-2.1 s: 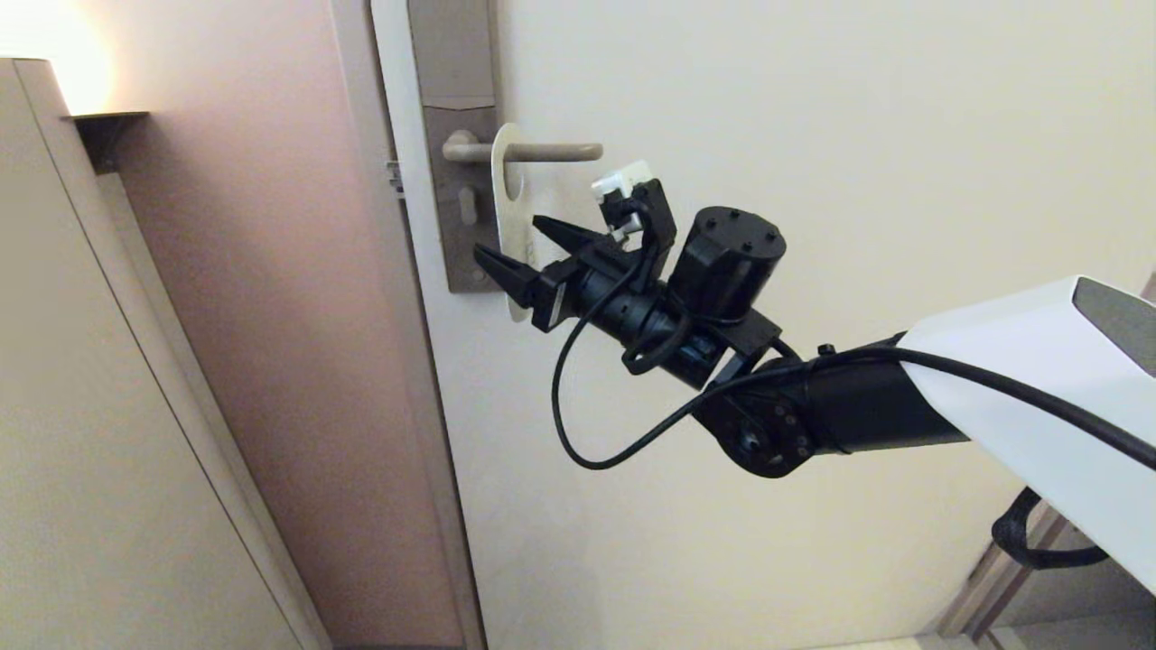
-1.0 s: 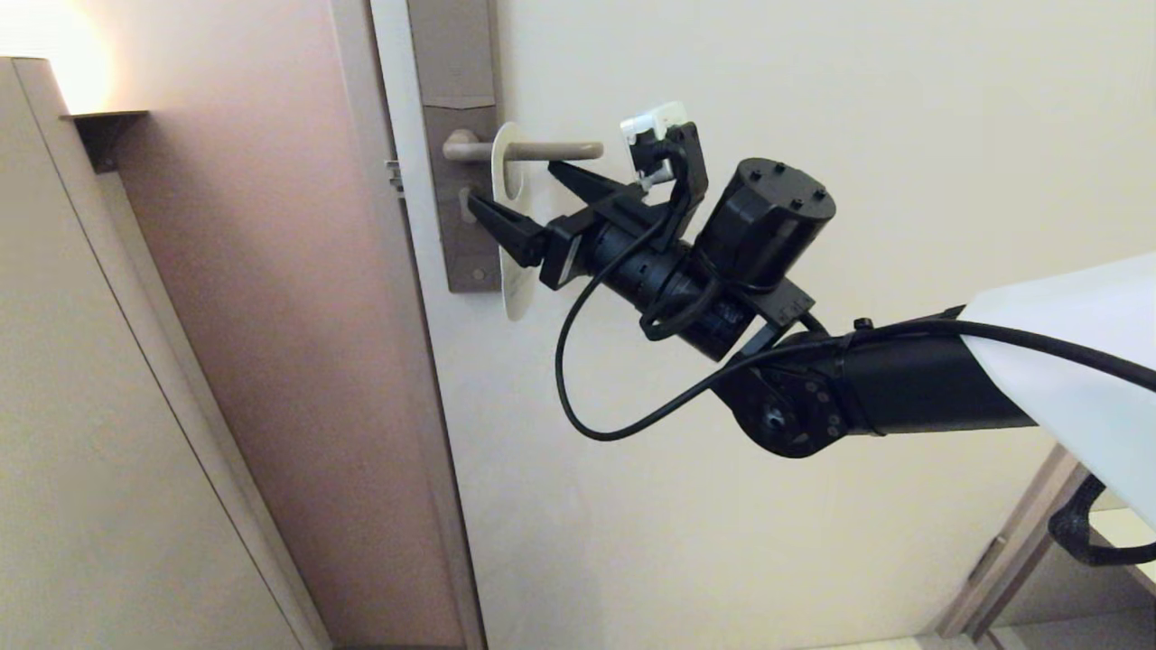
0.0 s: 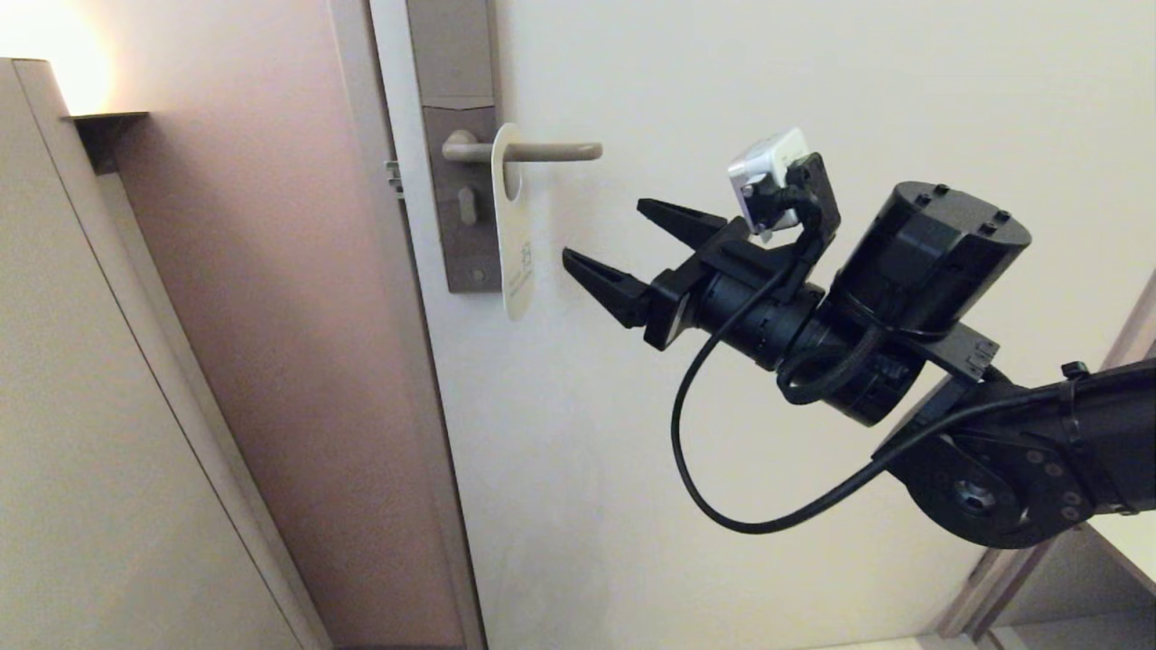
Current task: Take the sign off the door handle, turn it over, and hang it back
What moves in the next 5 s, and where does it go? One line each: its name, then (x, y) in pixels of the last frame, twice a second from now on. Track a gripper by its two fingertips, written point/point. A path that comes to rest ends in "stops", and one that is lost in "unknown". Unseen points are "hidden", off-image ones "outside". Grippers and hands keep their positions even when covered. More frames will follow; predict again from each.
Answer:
robot's right gripper: (563, 246)/(642, 197) (630, 215)/(635, 212) (663, 233)/(665, 232) (657, 228)/(658, 227) (653, 235)/(655, 235) (656, 248)/(658, 247) (624, 226)/(626, 226) (691, 254)/(693, 254) (791, 197)/(794, 197) (770, 234)/(772, 233) (636, 252)/(638, 251)

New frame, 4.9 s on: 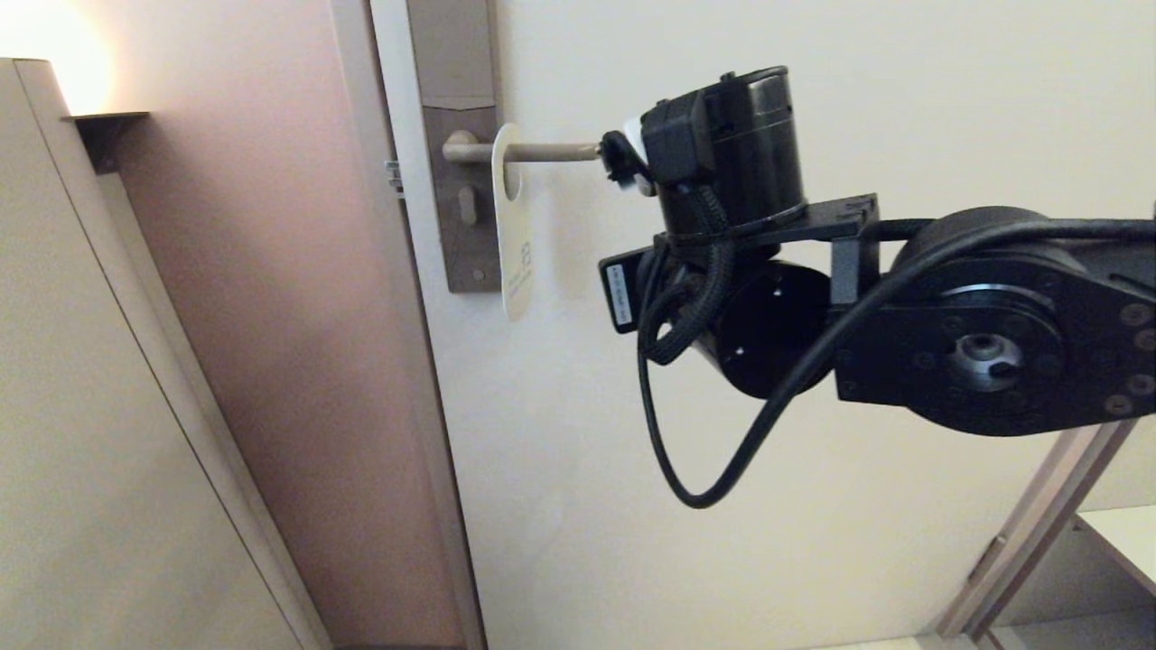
white door hanger sign: (513, 220) (513, 220) (513, 220) (511, 220) hidden (480, 218) (470, 218) stops
robot's right gripper: (650, 251)/(652, 250) (576, 250)/(578, 250) (559, 257)/(562, 257) (531, 236)/(533, 235) (497, 223)/(499, 223) (482, 222)/(484, 222) (469, 226)/(471, 225) (457, 255)/(459, 254) (436, 238)/(438, 237) (437, 192)/(439, 192) (442, 238)/(444, 237)

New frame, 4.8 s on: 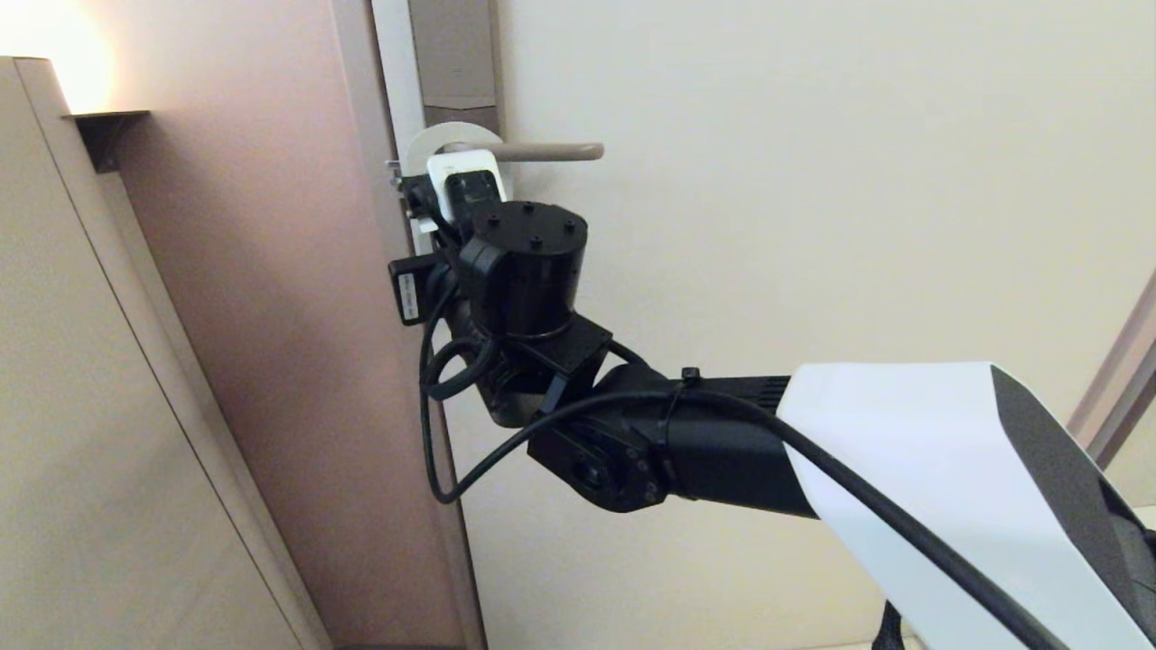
robot's right gripper: (437, 220)/(439, 220) (461, 246)/(463, 246) (487, 241)/(488, 240) (485, 228)/(487, 228) (487, 238)/(489, 238) (568, 271)/(570, 270) (756, 216)/(758, 216) (958, 256)/(961, 255) (1079, 400)/(1082, 400) (1134, 541)/(1137, 541) (1154, 637)/outside

